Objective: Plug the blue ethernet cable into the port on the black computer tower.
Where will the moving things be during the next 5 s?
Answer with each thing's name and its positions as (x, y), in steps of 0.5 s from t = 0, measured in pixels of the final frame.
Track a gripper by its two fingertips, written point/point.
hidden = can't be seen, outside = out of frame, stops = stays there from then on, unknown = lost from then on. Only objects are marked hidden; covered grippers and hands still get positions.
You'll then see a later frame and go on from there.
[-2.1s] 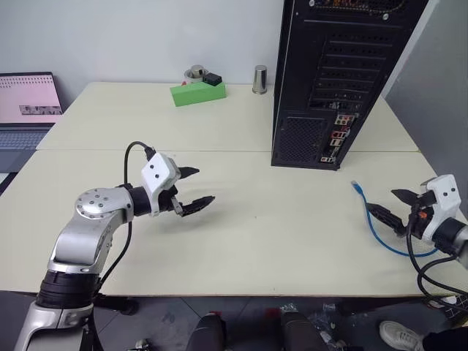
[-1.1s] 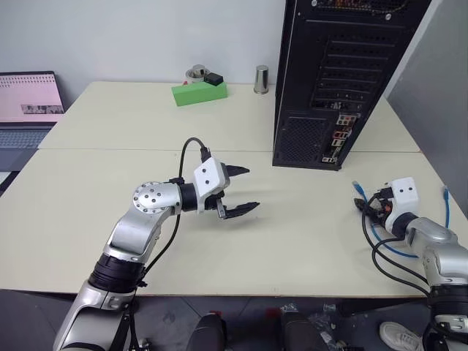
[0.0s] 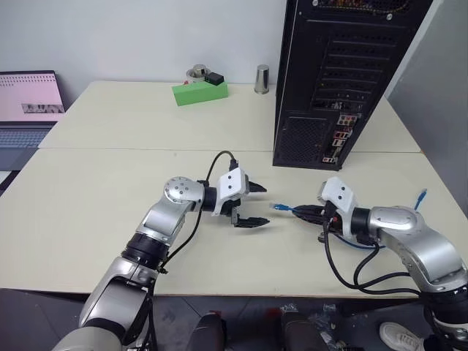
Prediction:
blue ethernet cable: (355, 225) (349, 227) (348, 228) (349, 227) (351, 224) (351, 223) (350, 223) (356, 225) (373, 208) (375, 201) (375, 200)
left gripper: (267, 190)/(270, 221) (270, 202)/(270, 223) (269, 211)/(269, 218) (271, 207)/(270, 215) (278, 200)/(274, 209) (280, 197)/(276, 207) (279, 196)/(276, 205) (259, 190)/(262, 211) (274, 160)/(287, 175) (280, 143)/(292, 161) (281, 143)/(293, 161)
right gripper: (294, 208)/(292, 212) (285, 212)/(284, 216) (288, 211)/(285, 220) (292, 208)/(287, 223) (289, 204)/(281, 217) (281, 198)/(276, 208) (281, 199)/(279, 204) (293, 196)/(291, 200) (336, 155)/(333, 157) (339, 146)/(336, 147) (339, 144)/(336, 146)

